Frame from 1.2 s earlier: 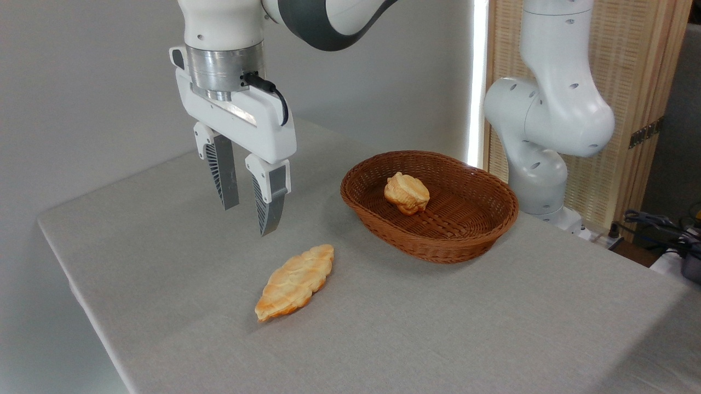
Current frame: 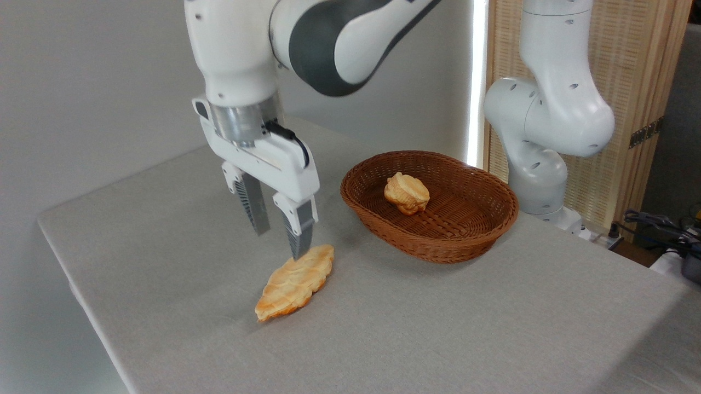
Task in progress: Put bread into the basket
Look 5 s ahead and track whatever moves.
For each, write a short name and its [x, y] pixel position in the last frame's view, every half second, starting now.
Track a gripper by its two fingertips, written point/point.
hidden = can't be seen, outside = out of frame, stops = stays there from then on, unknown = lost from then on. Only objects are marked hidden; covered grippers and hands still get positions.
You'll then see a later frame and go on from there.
long golden bread: [295, 283] [295, 283] [294, 283] [293, 283] [286, 274] [266, 236] [271, 201] [307, 177] [363, 172] [395, 183] [404, 195]
robot gripper: [263, 232]/[301, 257] [273, 251]/[311, 275] [280, 267]/[317, 290] [277, 268]/[309, 291] [276, 262]/[296, 277] [257, 223]/[277, 238] [262, 188]/[282, 204] [298, 164]/[317, 178] [354, 161]/[371, 175] [384, 172]/[403, 187] [384, 175]/[407, 195]

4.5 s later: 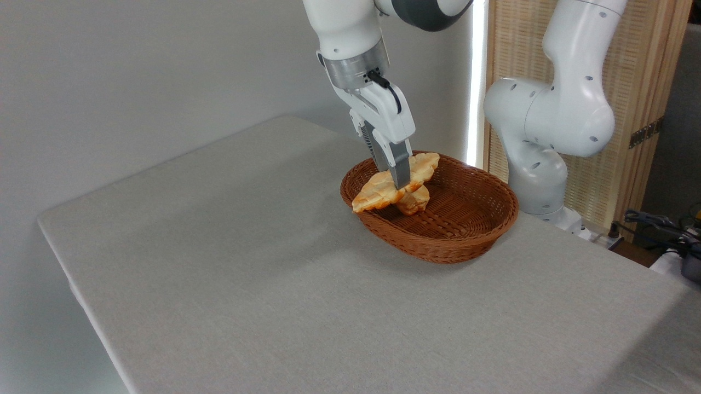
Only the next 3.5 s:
long golden bread: [395, 183] [404, 195] [412, 207] stops
robot gripper: [384, 172]/[403, 187] [384, 175]/[407, 195] [384, 178]/[411, 202] [337, 175]/[365, 200] [290, 172]/[319, 197] [266, 182]/[298, 208] [243, 192]/[277, 218] [223, 200]/[261, 227]

